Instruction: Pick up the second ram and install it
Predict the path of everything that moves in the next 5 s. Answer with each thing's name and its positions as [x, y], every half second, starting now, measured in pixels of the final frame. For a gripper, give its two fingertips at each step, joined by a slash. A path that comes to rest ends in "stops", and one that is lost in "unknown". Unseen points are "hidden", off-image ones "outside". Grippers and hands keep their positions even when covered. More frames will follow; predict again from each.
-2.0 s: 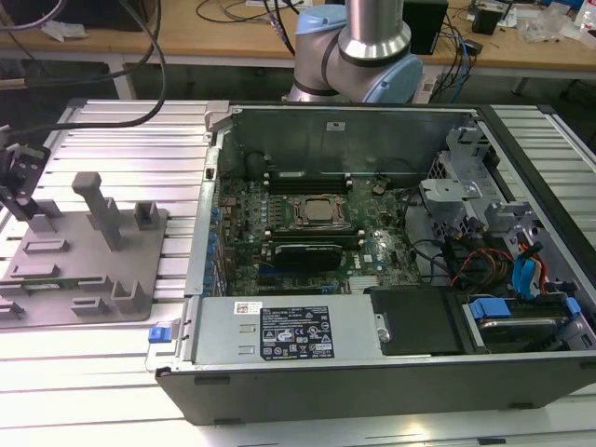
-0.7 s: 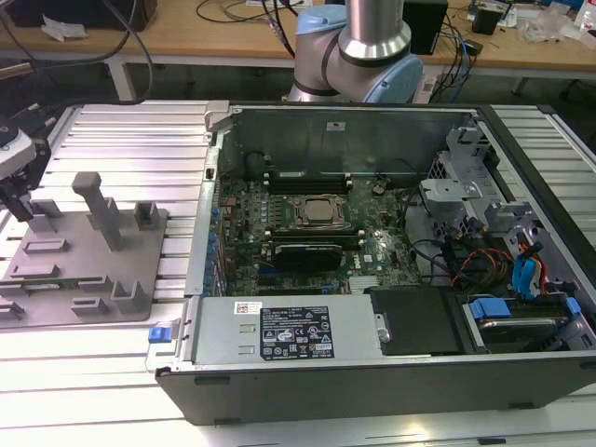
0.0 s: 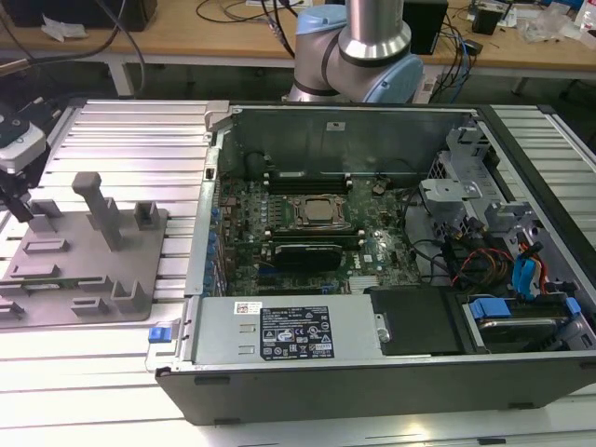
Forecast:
gripper: [15, 232]/[15, 232] [14, 232]/[14, 232] [13, 234]/[13, 234] [12, 235]/[12, 235] [12, 236]/[12, 236] [11, 237]/[11, 237] [11, 238]/[11, 238] [13, 239]/[13, 239] [16, 248]/[16, 248] [17, 260]/[17, 260] [20, 272]/[20, 272]

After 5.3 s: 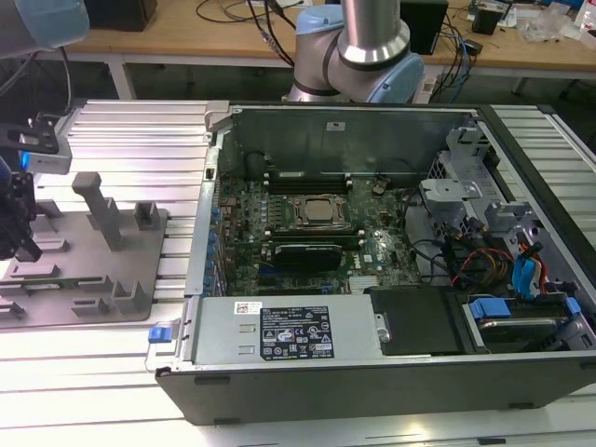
gripper: [21, 274]/[21, 274] [24, 278]/[24, 278] [25, 281]/[25, 281] [25, 285]/[25, 285] [25, 287]/[25, 287] [24, 289]/[24, 289] [24, 289]/[24, 289] [29, 284]/[23, 301] [32, 288]/[26, 304] stops

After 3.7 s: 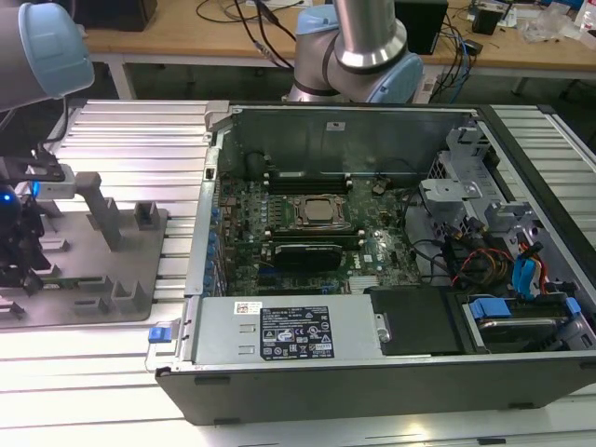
green RAM stick: [50, 284] [50, 284] [50, 284] [50, 284] [50, 284] [50, 283] [49, 281] [47, 279] [46, 277] [42, 272] [36, 265]
gripper: [30, 286]/[24, 302] [32, 288]/[27, 305] [32, 289]/[27, 305] [31, 293]/[28, 303] [32, 293]/[28, 304] [31, 296]/[29, 300] [30, 298]/[30, 298] [30, 298]/[30, 298] [25, 292]/[25, 292] [25, 292]/[25, 292] [15, 280]/[15, 280]

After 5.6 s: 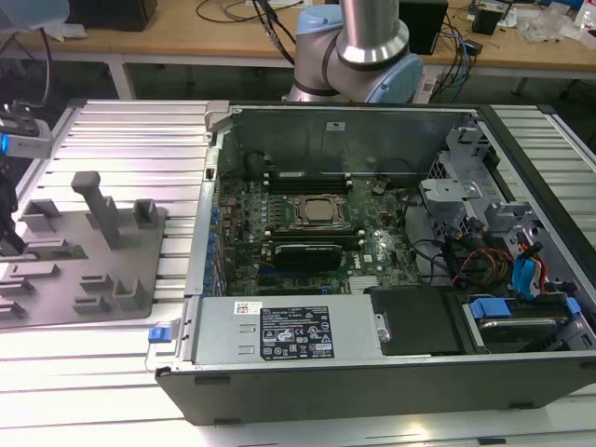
green RAM stick: [28, 254] [22, 242] [15, 231] [9, 219] [3, 207] [0, 195] [0, 183] [0, 174] [0, 165] stops
gripper: [3, 266]/[3, 266] outside outside outside outside outside outside outside outside outside outside

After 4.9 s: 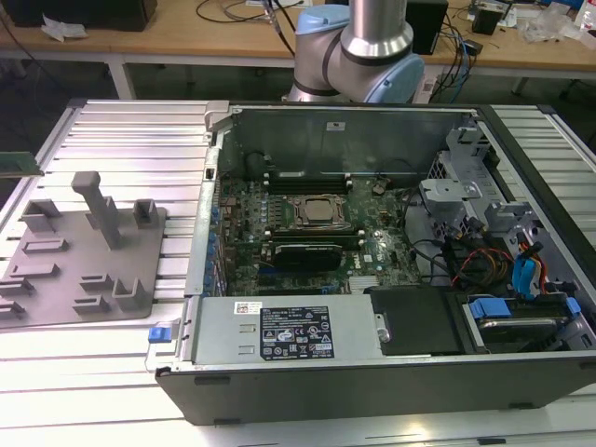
green RAM stick: [0, 165] [0, 165] [0, 165] [15, 165] [35, 165] [50, 165] [67, 165] [87, 165] [106, 165] [126, 165] [148, 165]
gripper: outside outside outside outside [12, 173]/[12, 173] [29, 172]/[29, 172] [48, 172]/[48, 172] [70, 172]/[70, 172] [89, 172]/[89, 172] [114, 171]/[114, 171] [135, 171]/[135, 171]

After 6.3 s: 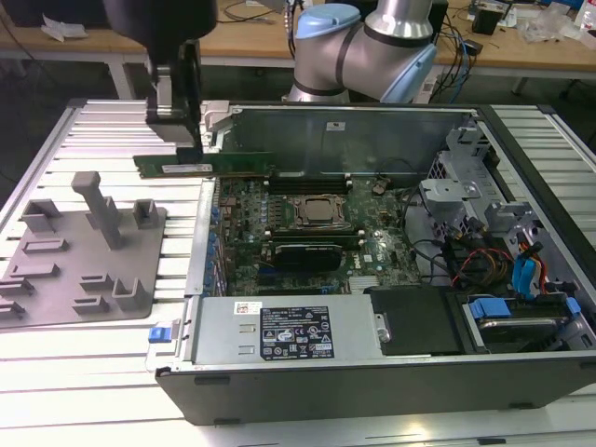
green RAM stick: [204, 165] [248, 165] [272, 165] [290, 166] [301, 167] [304, 171] [305, 173] [307, 174] [310, 172] [312, 170] [315, 168]
gripper: [192, 171]/[192, 171] [230, 170]/[230, 170] [264, 170]/[264, 170] [288, 170]/[288, 170] [289, 171]/[289, 171] [292, 177]/[292, 177] [294, 178]/[294, 178] [294, 178]/[294, 178] [293, 174]/[293, 174] [295, 174]/[295, 174] [303, 173]/[303, 173]

